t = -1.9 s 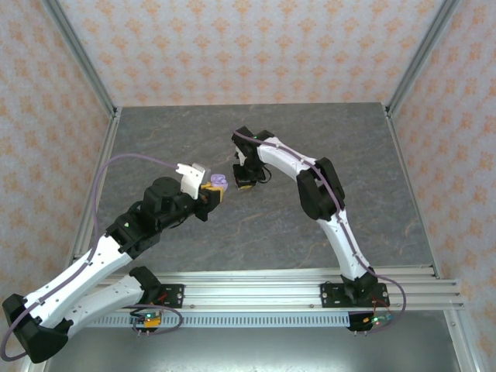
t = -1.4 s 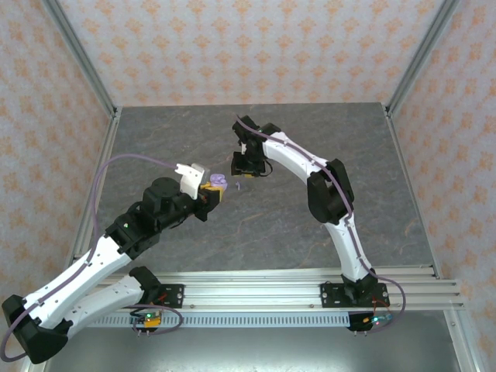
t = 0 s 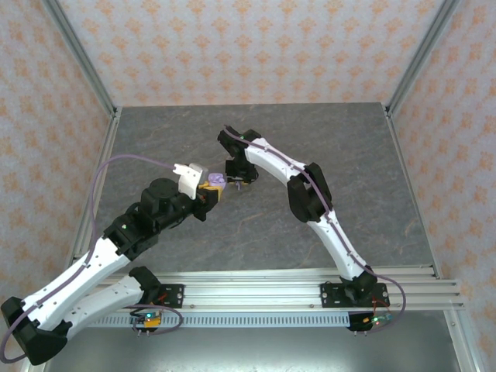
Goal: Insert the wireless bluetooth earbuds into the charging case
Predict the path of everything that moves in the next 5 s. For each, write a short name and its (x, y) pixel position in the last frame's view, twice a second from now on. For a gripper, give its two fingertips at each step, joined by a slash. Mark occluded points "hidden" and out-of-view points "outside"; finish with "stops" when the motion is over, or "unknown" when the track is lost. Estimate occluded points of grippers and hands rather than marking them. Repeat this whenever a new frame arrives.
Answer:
purple earbud: (238, 185) (248, 187) (261, 189) (271, 192) (272, 194) (274, 197) stops
robot's right gripper: (233, 183)/(242, 183) (237, 183)/(242, 184) (247, 187)/(250, 187) (269, 189)/(271, 188) (269, 190)/(273, 189) (270, 194)/(276, 192) stops

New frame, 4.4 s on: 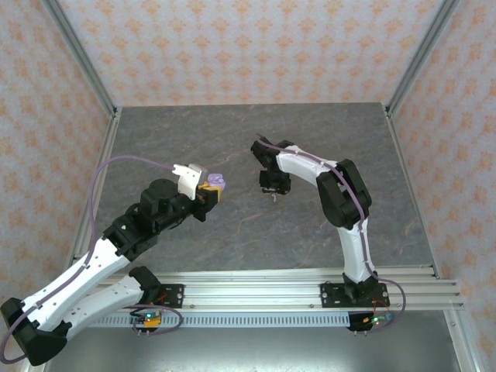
purple charging case: (216, 183) (216, 183) (216, 183) (216, 183) (216, 183) (217, 184) (224, 188) (232, 194) (239, 197) (246, 191) (252, 183)
purple earbud: (274, 198) (274, 198) (274, 198) (274, 198) (274, 198) (274, 198) (275, 199) (275, 198) (272, 188) (270, 181) hidden
robot's left gripper: (214, 186)/(218, 188) (214, 186)/(218, 188) (214, 186)/(218, 188) (214, 186)/(218, 188) (214, 186)/(218, 188) (215, 186)/(219, 188) (223, 190)/(227, 191) (231, 198)/(235, 199) (239, 199)/(242, 200) (246, 193)/(248, 194) (252, 186)/(255, 187)
robot's right gripper: (271, 192)/(277, 193) (270, 193)/(277, 194) (270, 194)/(277, 194) (271, 194)/(277, 194) (271, 194)/(276, 195) (272, 194)/(275, 195) (273, 195)/(276, 195) (274, 194)/(277, 194) (270, 183)/(273, 183) (266, 168)/(269, 168) (259, 161)/(262, 162)

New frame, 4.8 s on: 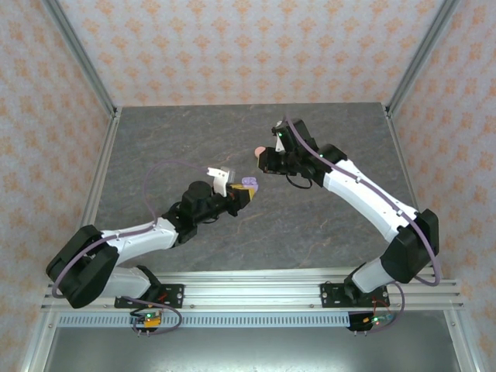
purple charging case: (250, 185) (256, 180) (258, 177) (258, 176) (257, 176) (258, 175) (258, 175) (256, 175) (256, 178) (256, 181) (257, 183)
robot's left gripper: (249, 189)/(252, 190) (255, 182)/(258, 183) (258, 180)/(261, 182) (257, 179)/(260, 180) (257, 177)/(260, 178) (258, 177)/(260, 178) (257, 177)/(260, 178) (257, 177)/(260, 178) (255, 181)/(258, 182) (255, 185)/(258, 187) (255, 186)/(258, 189)
robot's right gripper: (261, 162)/(264, 162) (258, 161)/(261, 162) (256, 161)/(259, 162) (255, 162)/(258, 162) (255, 162)/(258, 162) (254, 165)/(257, 165) (256, 166)/(260, 166) (256, 168)/(261, 168) (257, 173)/(261, 173) (259, 175)/(261, 175) (262, 177)/(264, 177)

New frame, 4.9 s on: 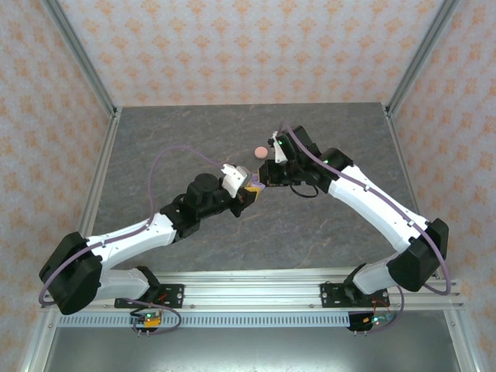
robot's right gripper: (262, 177)/(264, 177) (261, 179)/(263, 179) (262, 180)/(264, 180) (261, 182)/(264, 182) (258, 183)/(262, 182) (261, 182)/(262, 182) (264, 185)/(265, 184) (261, 187)/(263, 187) (262, 187)/(262, 187) (261, 188)/(263, 188) (256, 186)/(265, 185)

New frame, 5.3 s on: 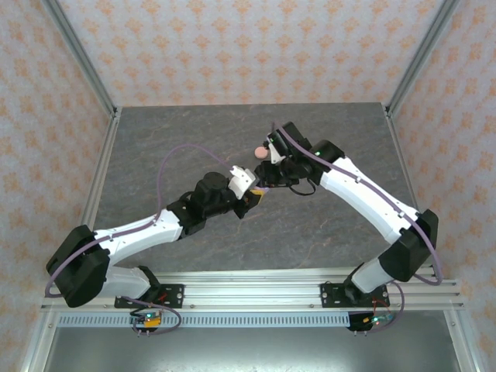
robot's left gripper: (259, 189)/(262, 192) (260, 184)/(263, 187) (262, 184)/(264, 187) (263, 180)/(265, 184) (262, 181)/(265, 184) (261, 181)/(264, 184) (260, 180)/(263, 183) (258, 178)/(261, 181) (258, 180)/(261, 182) (264, 188)/(266, 192) (265, 192)/(267, 196)
robot's right gripper: (258, 181)/(268, 180) (287, 161)/(292, 161) (279, 172)/(280, 172) (274, 176)/(275, 176) (272, 177)/(274, 177) (271, 178)/(272, 178) (270, 176)/(271, 176) (261, 181)/(263, 181) (274, 169)/(278, 169) (276, 168)/(279, 169) (266, 173)/(269, 174)

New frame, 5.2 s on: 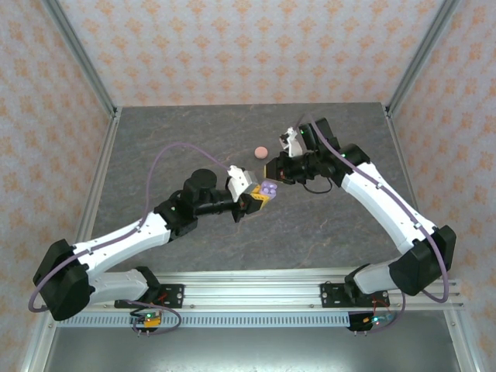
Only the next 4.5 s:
purple charging case: (268, 191) (264, 188) (260, 178) hidden hidden hidden hidden (258, 186) stops
robot's left gripper: (265, 192)/(267, 196) (261, 189)/(264, 192) (257, 180)/(260, 182) (250, 183)/(254, 183) (256, 189)/(260, 189) (257, 188)/(265, 187) (239, 181)/(256, 182) (196, 171)/(218, 172) (152, 174)/(181, 173) (143, 180)/(172, 178)
robot's right gripper: (264, 175)/(266, 176) (262, 178)/(265, 178) (279, 175)/(283, 175) (303, 171)/(307, 172) (303, 175)/(307, 176) (301, 175)/(307, 176) (306, 174)/(318, 176) (343, 172)/(359, 176) (350, 177)/(369, 183) (344, 176)/(364, 182)

